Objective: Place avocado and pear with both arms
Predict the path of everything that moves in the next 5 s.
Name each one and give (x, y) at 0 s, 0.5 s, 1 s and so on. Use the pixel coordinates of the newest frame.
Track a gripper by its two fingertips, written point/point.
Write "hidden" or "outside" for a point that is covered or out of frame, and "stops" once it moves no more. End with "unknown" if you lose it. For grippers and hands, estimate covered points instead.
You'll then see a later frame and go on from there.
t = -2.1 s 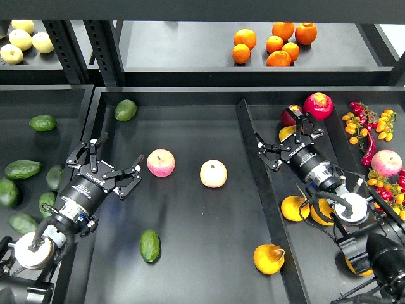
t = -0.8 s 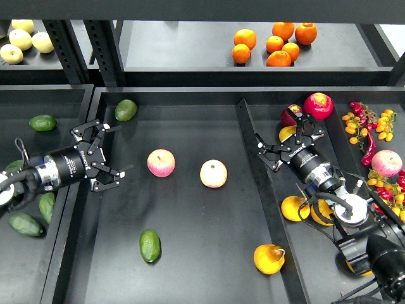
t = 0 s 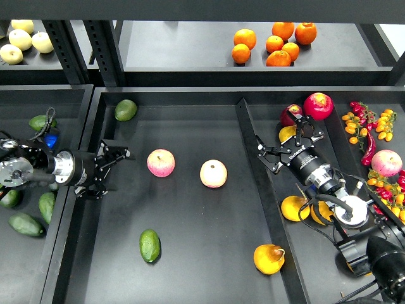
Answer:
green avocado: (149, 246) (149, 246) (149, 246) (149, 246) (149, 246) (149, 244) (146, 239) (109, 211) (70, 183) (34, 192) (27, 208)
robot's left gripper: (129, 169)/(109, 194) (147, 202)/(118, 214) (145, 219)/(114, 226) (153, 230)/(122, 236) (154, 244)/(123, 249) (151, 241)/(133, 243) (145, 228)/(132, 229) (90, 172)/(76, 177) (48, 168)/(34, 176) (28, 181)/(15, 191) (24, 204)/(11, 216)
robot's right gripper: (295, 117)/(266, 138) (295, 121)/(266, 141) (295, 122)/(266, 143) (294, 123)/(266, 144) (294, 124)/(266, 145) (294, 125)/(266, 145) stops

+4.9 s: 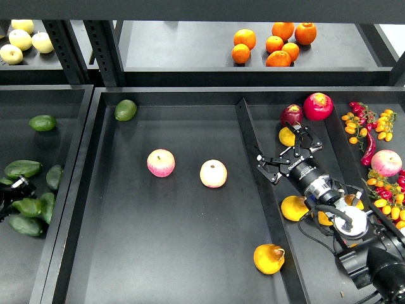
green avocado: (27, 206) (29, 212) (32, 219) (37, 232) (37, 232) (37, 232) hidden hidden (37, 232) stops
dark green avocado: (26, 224) (25, 227) (22, 230) (19, 231) stops
robot's left gripper: (24, 201)/(11, 213) (28, 206)/(15, 218) (33, 206)/(11, 227) (41, 188)/(24, 212) (50, 120)/(57, 150) (96, 107)/(114, 135) (142, 133)/(163, 161) (143, 137)/(167, 164) (147, 142)/(170, 169) stops
robot's right gripper: (293, 127)/(265, 148) (293, 128)/(265, 148) (293, 128)/(265, 148) (293, 128)/(265, 148) (293, 127)/(264, 148) (293, 127)/(265, 147) (293, 127)/(265, 147) (288, 123)/(261, 145) (291, 140)/(278, 173) (310, 172)/(312, 207) (304, 211)/(317, 245)

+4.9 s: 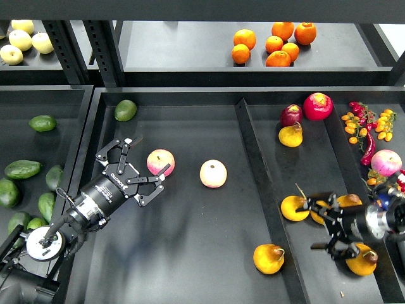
yellow pear: (269, 259) (269, 259) (269, 259) (269, 259) (269, 259) (265, 255) (260, 246) (251, 218) (299, 199) (315, 231) (322, 241)
robot's right gripper: (306, 202)/(317, 236) (294, 231)/(308, 264) (280, 232)/(292, 264) (276, 231)/(287, 262) (274, 233)/(284, 262) (270, 234)/(274, 250) (272, 238)/(273, 242) (264, 207)/(264, 209) (317, 194)/(317, 196) (327, 217)/(327, 219) (340, 233)/(340, 238)

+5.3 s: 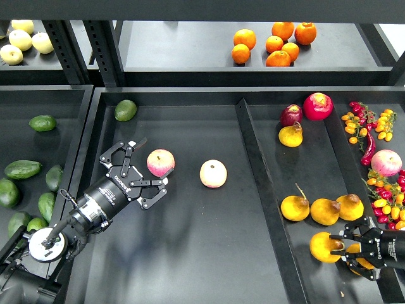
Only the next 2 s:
yellow pear: (326, 247) (324, 257) stops
robot's left gripper: (152, 146)/(174, 174) (151, 146)/(174, 174) (151, 146)/(174, 174) (147, 143)/(171, 170) (143, 141)/(169, 167)
robot's right gripper: (342, 238)/(342, 247) (343, 234)/(345, 265) (337, 171)/(330, 203) (287, 122)/(269, 150) (269, 123)/(245, 147)

